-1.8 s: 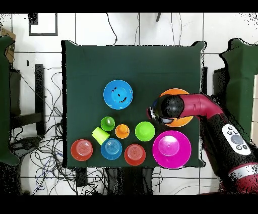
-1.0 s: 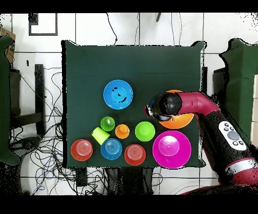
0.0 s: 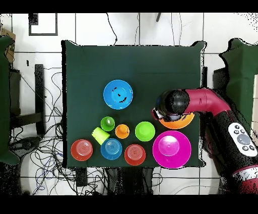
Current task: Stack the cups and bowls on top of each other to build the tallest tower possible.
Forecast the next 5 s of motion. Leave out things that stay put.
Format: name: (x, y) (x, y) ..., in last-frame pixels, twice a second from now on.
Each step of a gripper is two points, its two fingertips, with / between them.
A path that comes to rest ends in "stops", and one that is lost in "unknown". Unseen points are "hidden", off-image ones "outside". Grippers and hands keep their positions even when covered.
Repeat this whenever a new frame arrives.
large orange bowl: (176, 109) (175, 109) (173, 110) (170, 110) (175, 108) (177, 107) (178, 107) (178, 105) (177, 103) (175, 104) (175, 104)
gripper: (157, 115)/(164, 111) (159, 112)/(166, 108) (157, 98)/(164, 94) (155, 97)/(162, 93) (154, 101)/(160, 97) (156, 105)/(162, 100) (158, 107)/(165, 103) (158, 110)/(164, 106) (156, 118)/(162, 114) (155, 120)/(162, 116) (156, 121)/(162, 117)

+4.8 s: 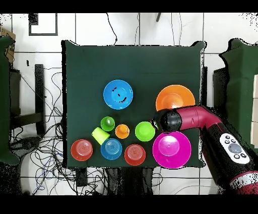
large orange bowl: (175, 104) (174, 105) (174, 106) (175, 105) (174, 105) (170, 104) (161, 104) (143, 103) (127, 105) (125, 109) (126, 112)
gripper: (156, 121)/(162, 117) (157, 122)/(163, 118) (159, 120)/(161, 119) (160, 118)/(160, 118) (160, 116)/(161, 116) (160, 114)/(160, 114) (151, 116)/(151, 116) (135, 114)/(135, 114) (113, 115)/(113, 115) (111, 118)/(111, 118) (113, 120)/(113, 120)

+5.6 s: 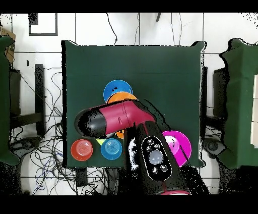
large orange bowl: (123, 111) (123, 105) (121, 94) (124, 96) (121, 102) (119, 105) (121, 106) (121, 107) (119, 108) stops
gripper: (108, 118)/(108, 118) (108, 108)/(108, 108) (108, 101)/(108, 101) (109, 102)/(109, 102) (106, 115)/(106, 115) (106, 121)/(106, 121) (109, 123)/(109, 123) (113, 123)/(117, 120) (116, 127)/(123, 123) (112, 133)/(119, 130) (106, 143)/(115, 140)

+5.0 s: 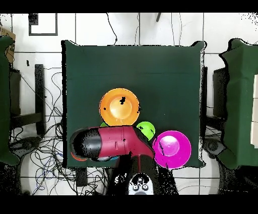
gripper: (106, 143)/(115, 140) (116, 136)/(125, 133) (122, 133)/(130, 131) (128, 134)/(136, 132) (130, 135)/(139, 133) (128, 137)/(136, 133) (126, 140)/(133, 136) (112, 142)/(119, 137) (105, 143)/(112, 138) (108, 145)/(115, 140) (109, 146)/(115, 141)

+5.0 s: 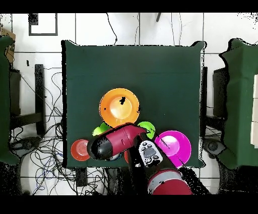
blue cup: (111, 149) (111, 149) (111, 149) (111, 149) (111, 149) (111, 149) hidden (116, 150) (119, 153) (120, 155) (120, 156)
red cup: (135, 155) hidden hidden (135, 155) (135, 155) (135, 155) (135, 155) (137, 155) (141, 157) stops
lime green cup: (101, 136) (101, 136) (101, 136) (101, 136) (101, 136) (101, 136) (101, 136) (102, 136) (104, 139) stops
gripper: (109, 146)/(115, 141) (108, 146)/(115, 141) (108, 145)/(115, 141) (111, 144)/(117, 139) (116, 140)/(122, 135) (115, 139)/(122, 135) (100, 143)/(107, 138) (103, 142)/(109, 137) (110, 147)/(116, 143) (111, 147)/(117, 144) (112, 149)/(118, 145)

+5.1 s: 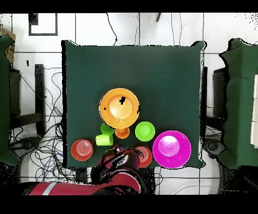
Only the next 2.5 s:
gripper: (112, 149)/(118, 145) (110, 155)/(116, 152) (106, 160)/(114, 157) (101, 161)/(108, 158) (103, 159)/(110, 156) (107, 159)/(114, 157)

